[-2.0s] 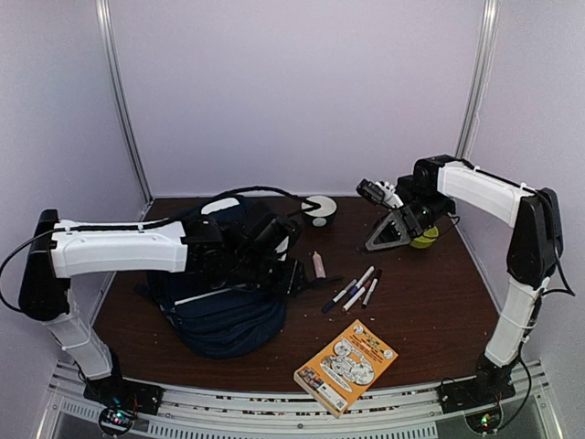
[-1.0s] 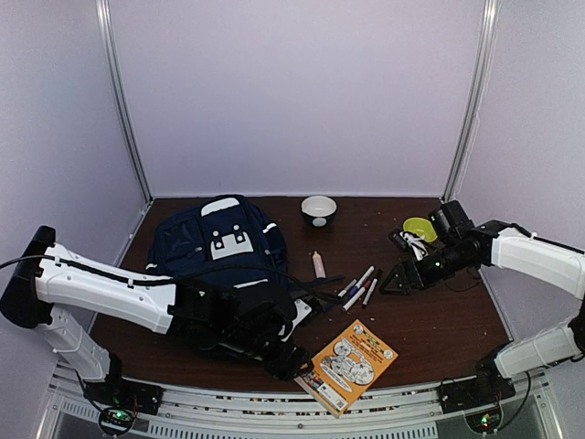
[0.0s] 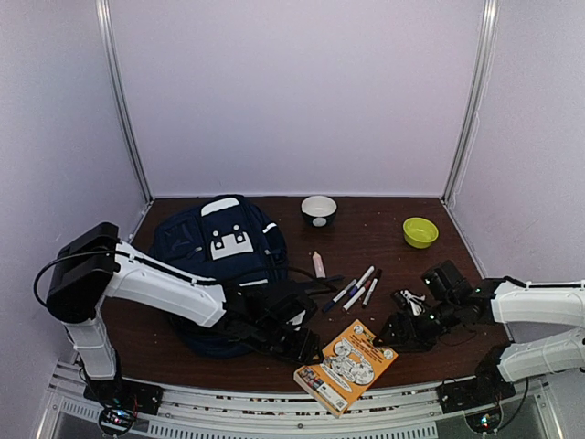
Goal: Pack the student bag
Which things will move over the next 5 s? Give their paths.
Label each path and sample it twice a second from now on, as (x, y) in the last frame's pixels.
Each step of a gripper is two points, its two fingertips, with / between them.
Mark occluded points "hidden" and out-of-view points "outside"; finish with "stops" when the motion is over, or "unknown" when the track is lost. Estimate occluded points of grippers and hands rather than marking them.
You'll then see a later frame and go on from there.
orange book: (346, 368) (346, 368) (346, 368) (346, 368) (346, 368) (346, 368) (337, 362) (328, 357) stops
robot's left gripper: (302, 359)/(323, 362) (309, 365)/(325, 367) (288, 358)/(302, 363) (301, 325)/(314, 329) (321, 314)/(334, 319) (334, 305)/(349, 310) (309, 304)/(323, 309) (289, 332)/(305, 335) (298, 341)/(312, 344) (305, 340)/(316, 342) (306, 342)/(316, 343)
robot's right gripper: (373, 344)/(393, 350) (372, 317)/(390, 322) (383, 356)/(401, 358) (352, 302)/(366, 305) (386, 355)/(386, 355) (391, 377)/(391, 377) (349, 317)/(350, 316) (365, 310)/(370, 309) stops

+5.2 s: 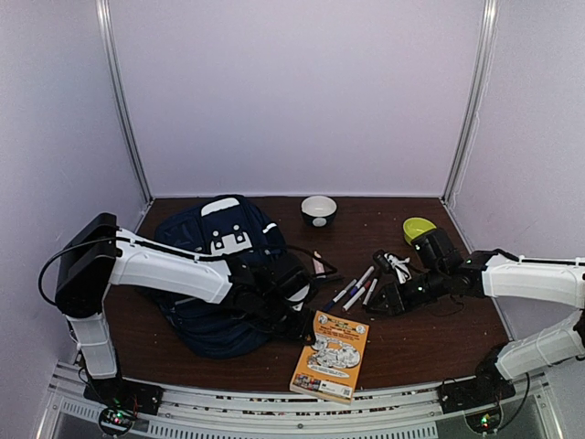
orange book: (330, 358) (336, 358) (340, 357) (342, 357) (342, 357) stops
robot's left gripper: (307, 342)/(315, 343) (315, 342)/(316, 342) (323, 339)/(324, 339) (328, 333)/(329, 333) (331, 330)/(332, 330) (331, 328)/(332, 328) (320, 319)/(334, 323) (321, 325)/(336, 329) (329, 328)/(340, 330) (333, 328)/(347, 331) (331, 330)/(344, 333)
robot's right gripper: (366, 310)/(372, 309) (366, 310)/(371, 308) (365, 310)/(372, 308) (363, 299)/(362, 288) (354, 303)/(350, 295) (348, 319)/(344, 314) (375, 300)/(373, 297) (396, 287)/(398, 279) (395, 282)/(398, 274) stops

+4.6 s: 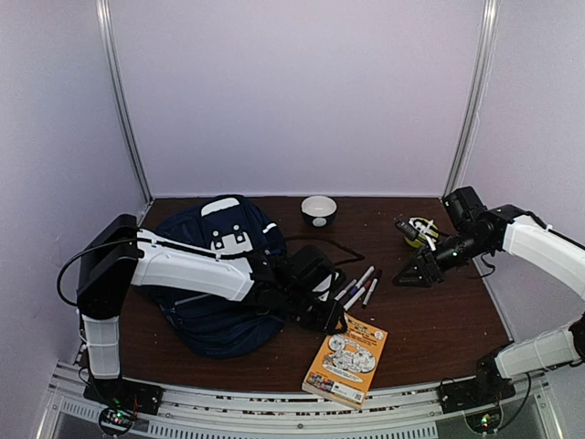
orange book: (346, 360) (346, 360) (346, 359) (345, 359) (339, 355) (327, 349) (317, 341) (310, 338) (310, 339) (328, 285) (338, 259)
robot's left gripper: (332, 328)/(346, 331) (334, 331)/(344, 333) (342, 328)/(351, 330) (337, 335)/(345, 336) (337, 336)/(337, 336) (315, 321)/(316, 321) (307, 317)/(307, 317) (301, 309)/(301, 309) (277, 313)/(290, 312) (271, 280)/(292, 282) (300, 241)/(326, 250)
robot's right gripper: (394, 282)/(398, 275) (393, 281)/(397, 274) (393, 282)/(397, 275) (394, 284)/(398, 277) (393, 285)/(400, 277) (378, 309)/(389, 311) (349, 337)/(363, 337) (325, 326)/(336, 332) (318, 319)/(321, 321) (338, 261)/(338, 261) (356, 232)/(354, 232)

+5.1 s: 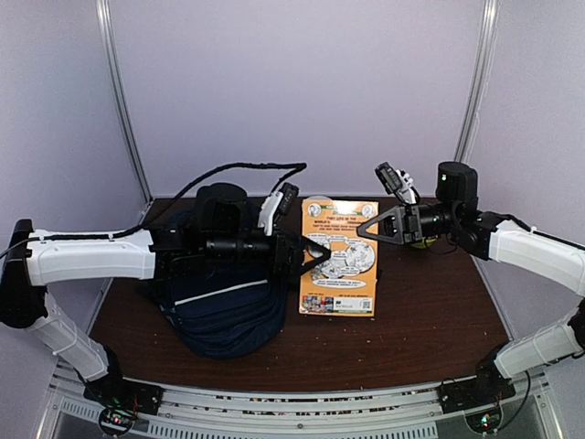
orange book: (339, 258) (347, 232) (347, 234) (348, 236) (314, 240) (191, 249) (168, 268) (159, 258) (158, 256) (152, 254) (162, 257)
robot's left gripper: (304, 245)/(329, 255) (337, 248)/(345, 253) (332, 250)/(337, 252) (329, 257)/(332, 258) (294, 260)/(298, 260) (173, 268)/(179, 266) (155, 287)/(161, 285) (146, 276)/(152, 275) (144, 275)/(150, 274) (137, 271)/(143, 271) (144, 274)/(149, 274)
robot's right gripper: (357, 231)/(356, 231) (367, 207)/(365, 208) (367, 208)/(365, 208) (367, 211)/(366, 212) (368, 201)/(369, 198) (302, 273)/(303, 263) (249, 321)/(248, 307) (245, 331)/(242, 312) (247, 332)/(244, 315) (248, 326)/(246, 312) (238, 282)/(238, 280)

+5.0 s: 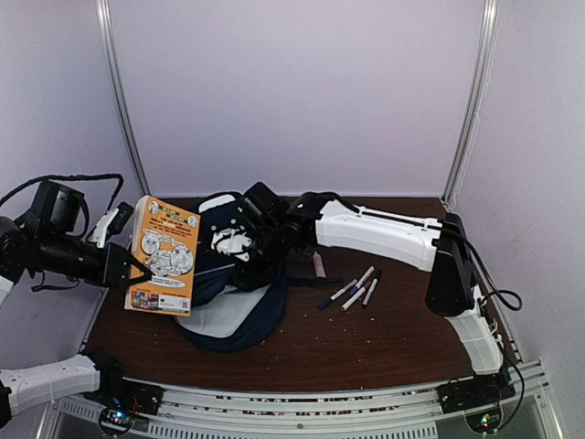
orange book: (163, 257) (195, 284) (212, 294) (225, 298) (226, 284) (220, 284) (218, 295) (215, 307) stops
navy blue backpack: (221, 271) (223, 266) (224, 265) (224, 265) (225, 267) (223, 272) (218, 279) (213, 286) stops
robot's left gripper: (145, 275)/(150, 275) (170, 300)/(172, 301) (210, 323)/(213, 324) (208, 314)/(212, 313) (209, 300)/(213, 298) (191, 293)/(204, 288) (173, 316)/(185, 312) (220, 316)/(235, 320) (222, 291)/(231, 307) (190, 251)/(214, 269) (196, 258)/(205, 264)
robot's right gripper: (237, 277)/(237, 275) (231, 218)/(231, 217) (233, 210)/(234, 209) (226, 216)/(227, 215) (222, 225)/(222, 224) (224, 230)/(224, 229) (219, 234)/(219, 233) (222, 221)/(223, 220) (229, 228)/(230, 227) (235, 237)/(236, 237) (236, 239)/(237, 238)

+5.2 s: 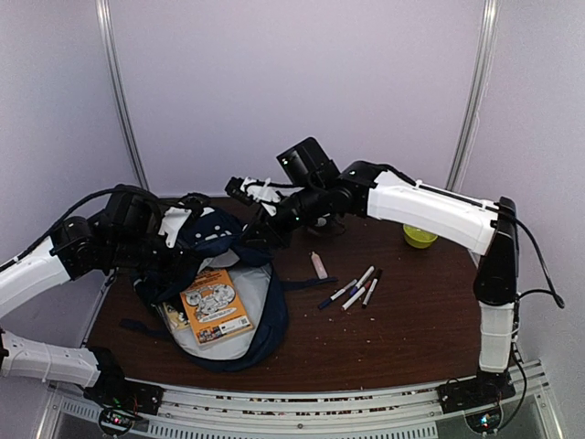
orange book: (216, 307) (216, 307) (215, 307) (211, 301) (200, 281) (197, 280) hidden hidden hidden hidden hidden
navy blue backpack: (213, 286) (213, 286) (213, 286) (213, 286) (213, 286) (213, 287) (210, 289) (206, 292) stops
robot's left gripper: (199, 257)/(201, 258) (199, 254)/(201, 255) (198, 254)/(200, 255) (197, 254)/(198, 255) (197, 258)/(198, 260) (201, 263)/(203, 265) (194, 294)/(196, 295) (169, 314)/(178, 315) (161, 285)/(191, 290) (133, 283)/(169, 275) (136, 306)/(168, 294)
robot's right gripper: (243, 241)/(246, 233) (255, 294)/(254, 291) (238, 341)/(238, 341) (226, 324)/(226, 324) (220, 287)/(220, 287) (281, 306)/(280, 299) (296, 271)/(301, 262) (283, 266)/(289, 260) (270, 274)/(277, 270) (266, 289)/(270, 288) (269, 294)/(269, 294)

